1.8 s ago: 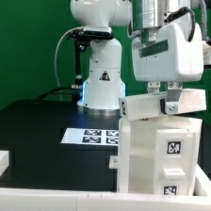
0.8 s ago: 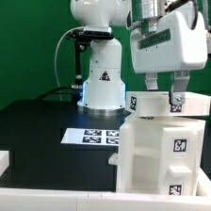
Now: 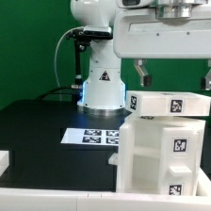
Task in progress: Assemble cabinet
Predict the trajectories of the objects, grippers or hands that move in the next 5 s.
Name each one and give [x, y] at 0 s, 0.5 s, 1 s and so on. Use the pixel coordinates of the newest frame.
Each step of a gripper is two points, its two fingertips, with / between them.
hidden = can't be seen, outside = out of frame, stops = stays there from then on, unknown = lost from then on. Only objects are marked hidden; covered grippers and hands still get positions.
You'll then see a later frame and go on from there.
white rectangular cabinet top: [168, 104] [168, 104] [168, 104] [168, 104] [168, 104] [168, 104] [170, 105] [168, 105] [168, 106] [163, 106] [157, 105]
white cabinet body with doors: [162, 158] [162, 158] [162, 158] [162, 158] [162, 158] [162, 158] [161, 158] [158, 158] [158, 158] [155, 157] [152, 157]
gripper: [150, 88]/[197, 90] [148, 87]/[199, 87] [153, 85]/[189, 83] [170, 89]/[175, 85] [172, 96]/[160, 88] [173, 104]/[154, 95] [163, 102]/[160, 97] [151, 100]/[169, 100] [147, 98]/[177, 100] [148, 99]/[183, 102] [148, 98]/[180, 103]

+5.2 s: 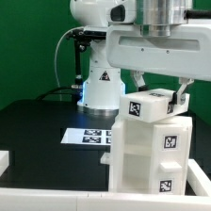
white rectangular cabinet top: [154, 105] [159, 105] [160, 105] [163, 105] [165, 105] [166, 104] [167, 103] [168, 102] [166, 102] [162, 103] [162, 103]
white cabinet body with doors: [151, 156] [154, 156] [154, 156] [156, 157] [157, 157] [158, 156] [160, 155] [162, 153] [161, 153] [159, 154] [159, 154]
gripper: [145, 97]/[175, 103] [154, 96]/[177, 103] [155, 96]/[177, 104] [161, 97]/[175, 105] [159, 98]/[176, 110] [177, 108]/[168, 118] [183, 109]/[175, 117] [180, 108]/[177, 117] [167, 91]/[188, 100] [161, 86]/[201, 91] [158, 83]/[208, 80]

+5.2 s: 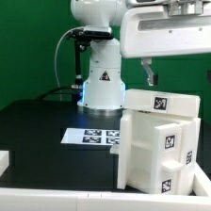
white rectangular cabinet top: [162, 103] [162, 103] [162, 103] [162, 103] [162, 104] [163, 104] [162, 105] [161, 105] [165, 106] [171, 107] [179, 108]
white cabinet body with doors: [159, 154] [159, 154] [159, 154] [159, 154] [159, 154] [158, 155] [159, 155] [160, 156] [161, 157] [165, 157] [170, 157]
gripper: [158, 85]/[206, 82] [163, 88]/[196, 85] [165, 90]/[184, 86] [152, 107]/[167, 101] [151, 107]/[166, 103] [146, 107]/[173, 106] [145, 106]/[177, 107] [146, 106]/[177, 108] [156, 107]/[178, 109] [164, 107]/[174, 110] [183, 108]/[176, 113]

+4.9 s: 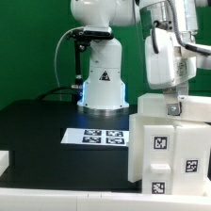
gripper: [181, 108]/[176, 113] [181, 106]/[177, 112] [175, 93]/[197, 99] [166, 84]/outside [161, 85]/[209, 85] [166, 89]/[207, 85] [170, 97]/[192, 92] [164, 109]/[187, 103] [163, 108]/[189, 105] [162, 108]/[195, 108] [161, 107]/[196, 109]

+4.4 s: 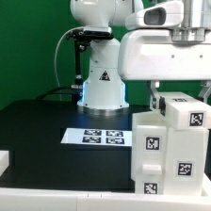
white rectangular cabinet top: [182, 110] [181, 110] [181, 110] [183, 110] [193, 110] [199, 110] [194, 111] [186, 111] stops
white cabinet body with doors: [169, 157] [171, 157] [173, 158] [176, 158] [180, 156] [183, 156] [180, 156] [176, 157] stops
gripper: [163, 109]/[195, 108] [161, 107]/[196, 109] [169, 107]/[196, 110] [176, 106]/[193, 112] [205, 107]/[201, 112] [209, 107]/[206, 112] [202, 104]/[203, 110] [189, 87]/[203, 92] [171, 81]/outside [164, 84]/outside [166, 87]/outside

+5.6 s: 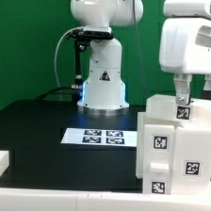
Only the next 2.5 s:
gripper: [185, 103]/[204, 101] [177, 105]/[192, 101] [176, 104]/[193, 102] [171, 103]/[198, 104] [167, 101]/[201, 105] [163, 100]/[205, 105]

